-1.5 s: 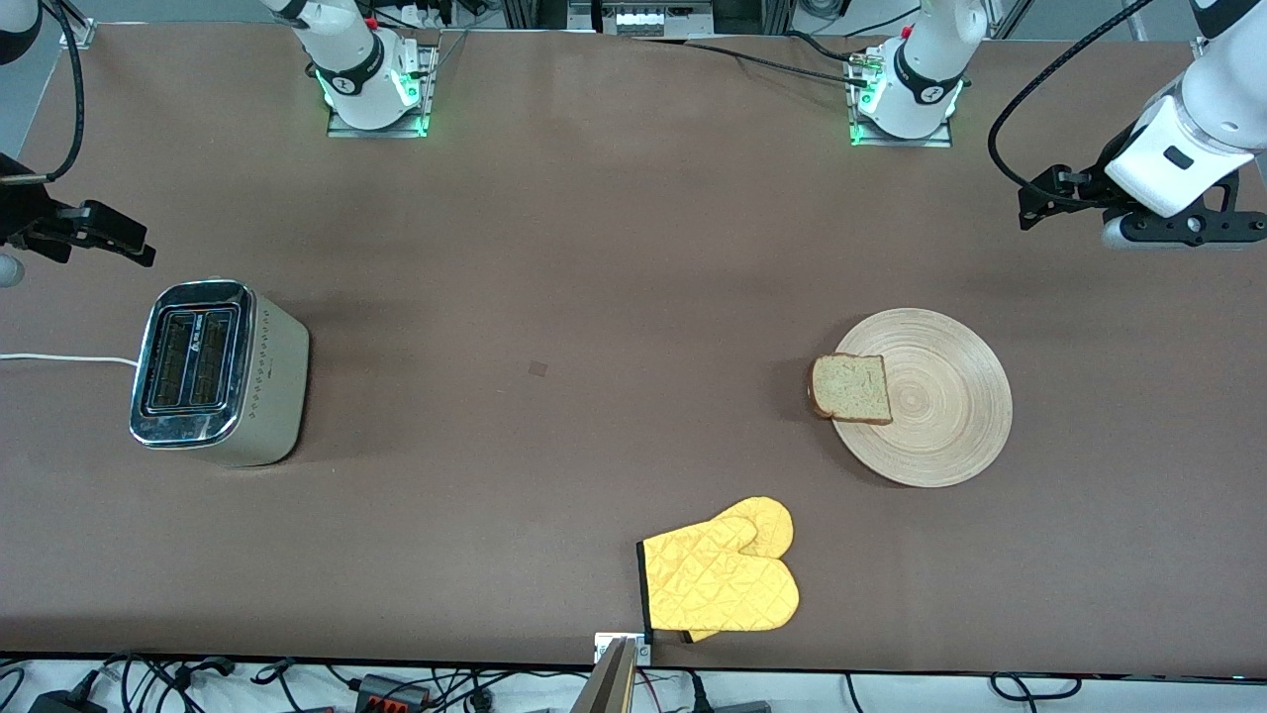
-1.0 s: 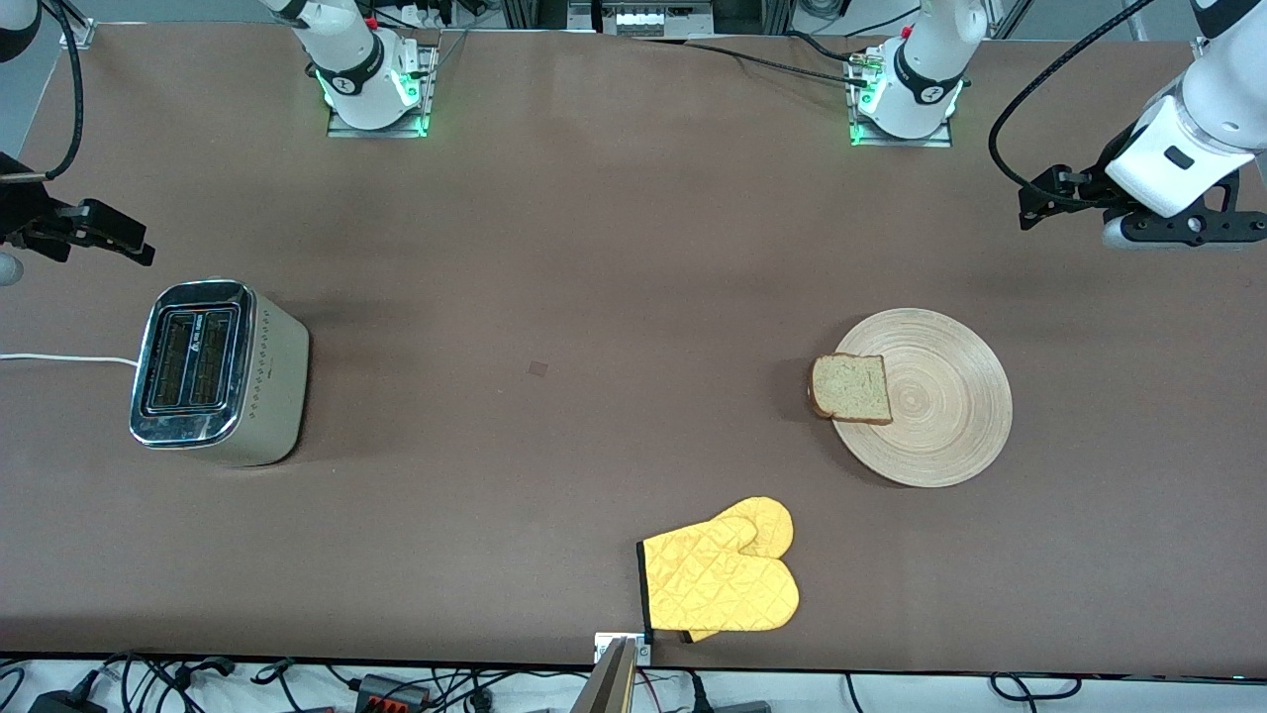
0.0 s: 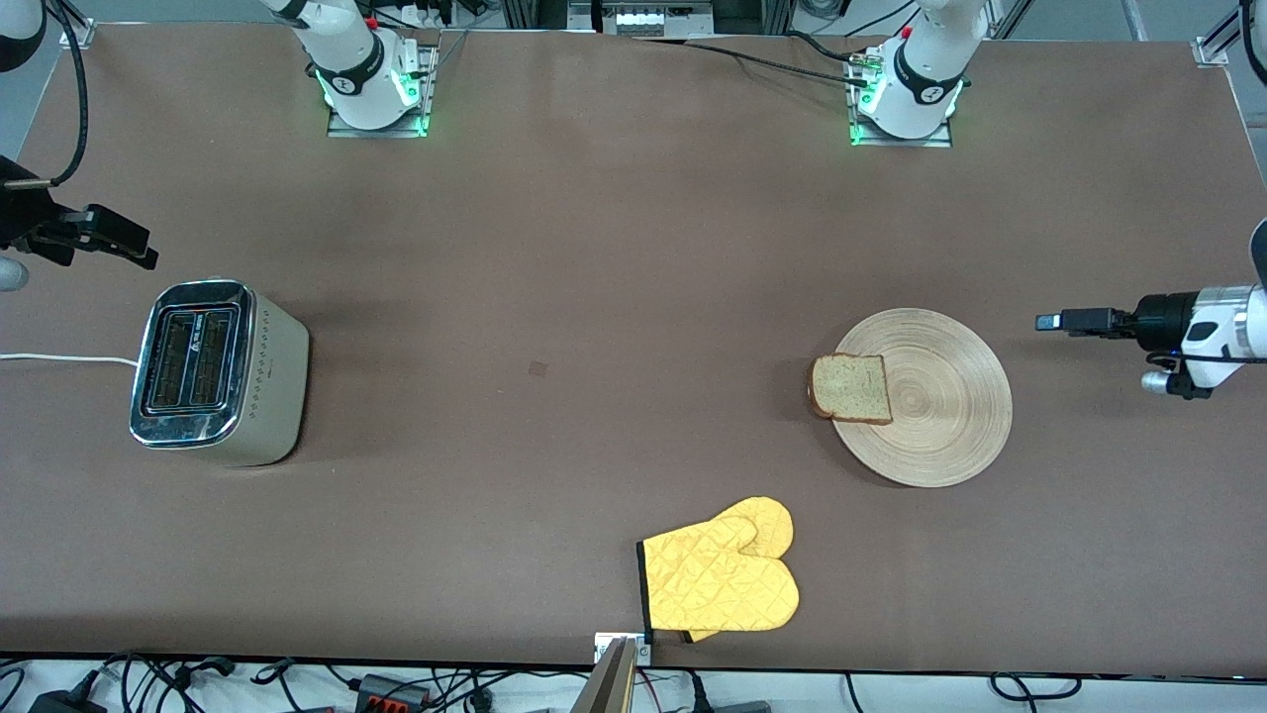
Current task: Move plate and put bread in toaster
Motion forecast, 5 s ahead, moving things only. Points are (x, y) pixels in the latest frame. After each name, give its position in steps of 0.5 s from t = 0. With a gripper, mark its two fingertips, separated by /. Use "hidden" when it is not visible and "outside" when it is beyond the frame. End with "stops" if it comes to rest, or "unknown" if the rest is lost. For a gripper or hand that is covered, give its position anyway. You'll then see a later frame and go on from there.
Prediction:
round wooden plate: (921, 396) (920, 396) (919, 396) (917, 398) (917, 398) (907, 400) (837, 400) (768, 400) (678, 396) (617, 384) (600, 373)
slice of bread: (851, 388) (850, 388) (848, 388) (845, 388) (845, 388) (833, 390) (763, 391) (693, 392) (601, 386) (544, 373) (531, 361)
robot's left gripper: (1037, 324)/(1066, 330) (1007, 355)/(1027, 360) (989, 366)/(1003, 368) (985, 366)/(995, 368) (980, 366)/(989, 368) (976, 368)/(978, 369) (920, 371)/(921, 371) (843, 367)/(843, 367) (749, 365)/(751, 365) (690, 355)/(691, 355) (678, 345)/(680, 346)
robot's right gripper: (80, 259)/(154, 263) (80, 260)/(154, 264) (91, 267)/(164, 270) (176, 294)/(247, 289) (254, 334)/(320, 324) (268, 343)/(334, 331) (281, 340)/(347, 332) (303, 336)/(369, 329) (305, 338)/(370, 332) (320, 343)/(383, 338) (342, 347)/(402, 344)

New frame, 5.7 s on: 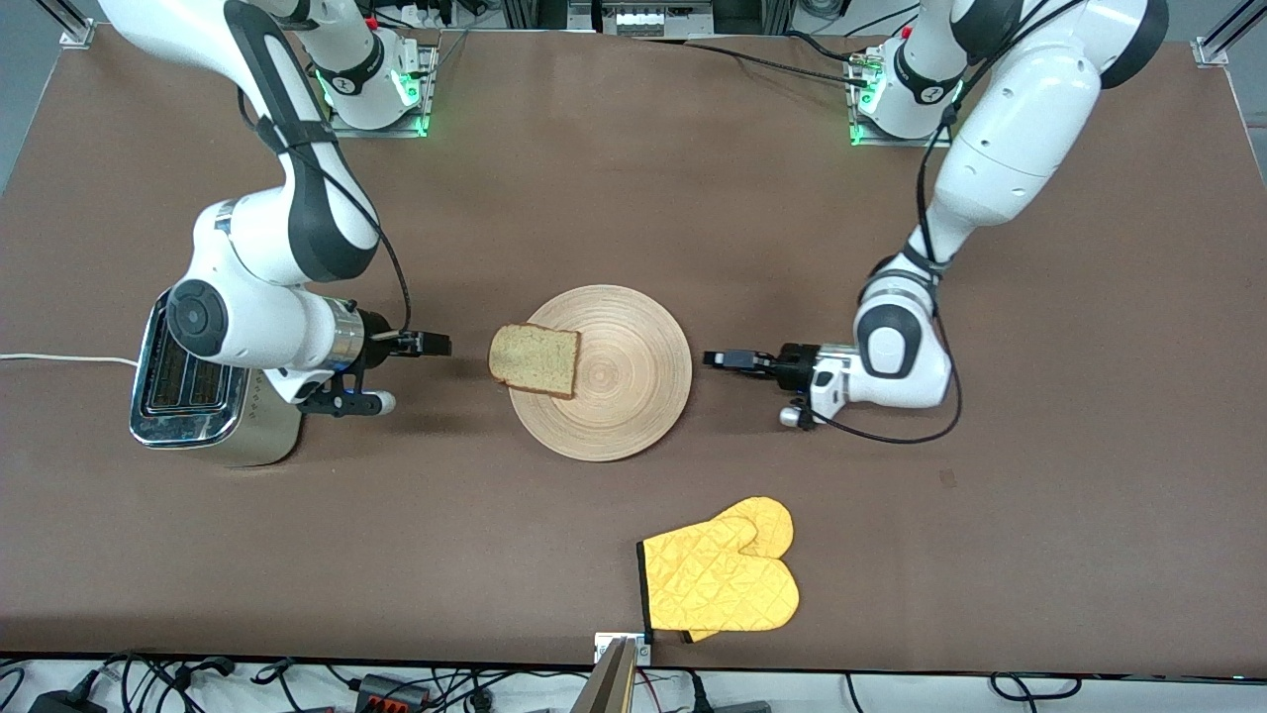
slice of bread: (535, 360) (535, 360) (535, 360) (533, 361) (526, 366) (518, 370) (426, 368) (276, 360) (190, 343) stops
robot's left gripper: (701, 357)/(710, 360) (840, 356)/(850, 362) (997, 325)/(1019, 331) (1078, 247)/(1141, 256) (996, 234)/(1068, 237) (996, 241)/(1065, 245) (986, 245)/(1055, 245) (1021, 249)/(1089, 244) (998, 244)/(1067, 242) (983, 240)/(1053, 240) (983, 238)/(1053, 238)
robot's right gripper: (396, 350)/(447, 352) (446, 350)/(489, 358) (468, 348)/(510, 357) (478, 348)/(517, 359) (499, 351)/(517, 356) (504, 358)/(509, 359) (404, 349)/(409, 350) (236, 340)/(243, 341) (140, 316)/(148, 318) (145, 319)/(152, 320) (152, 322)/(160, 323)

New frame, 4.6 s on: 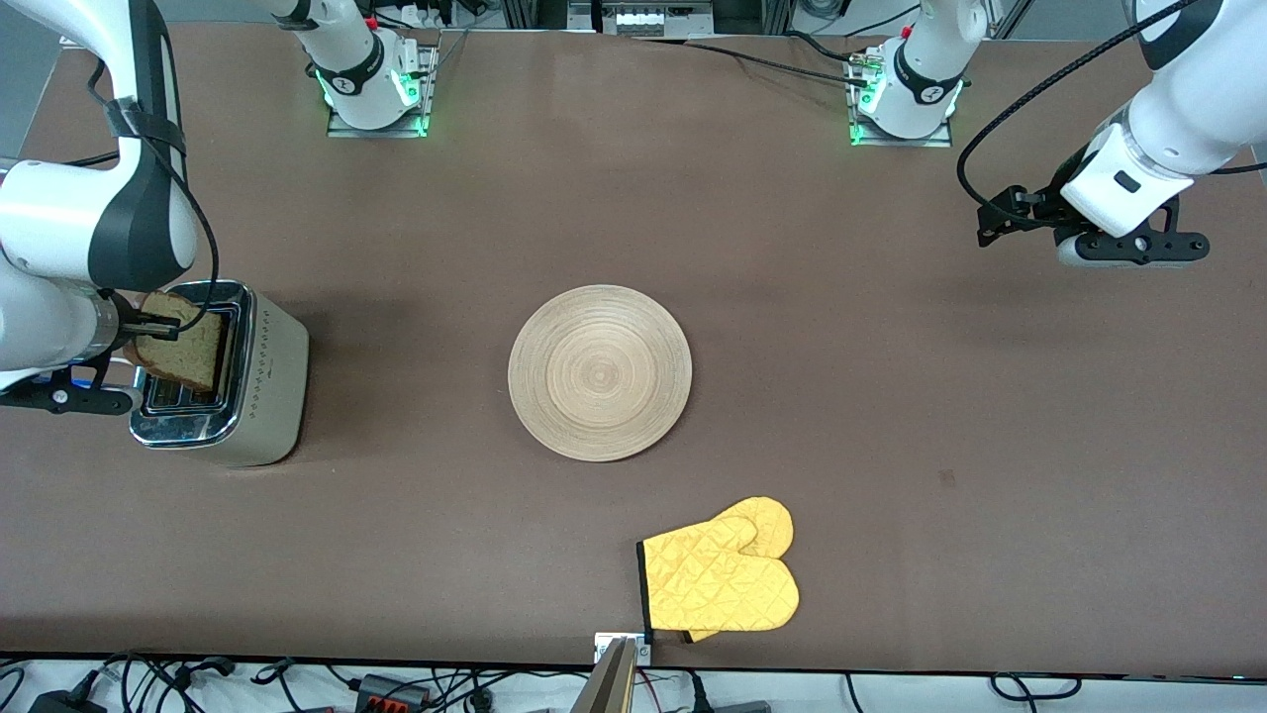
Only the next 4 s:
robot's right gripper: (146, 320)/(154, 321) (155, 324)/(162, 325) (148, 328)/(192, 334) (99, 319)/(177, 331) (90, 310)/(166, 322) (66, 319)/(140, 333) (50, 320)/(122, 331) (68, 294)/(138, 304) (79, 253)/(150, 262)

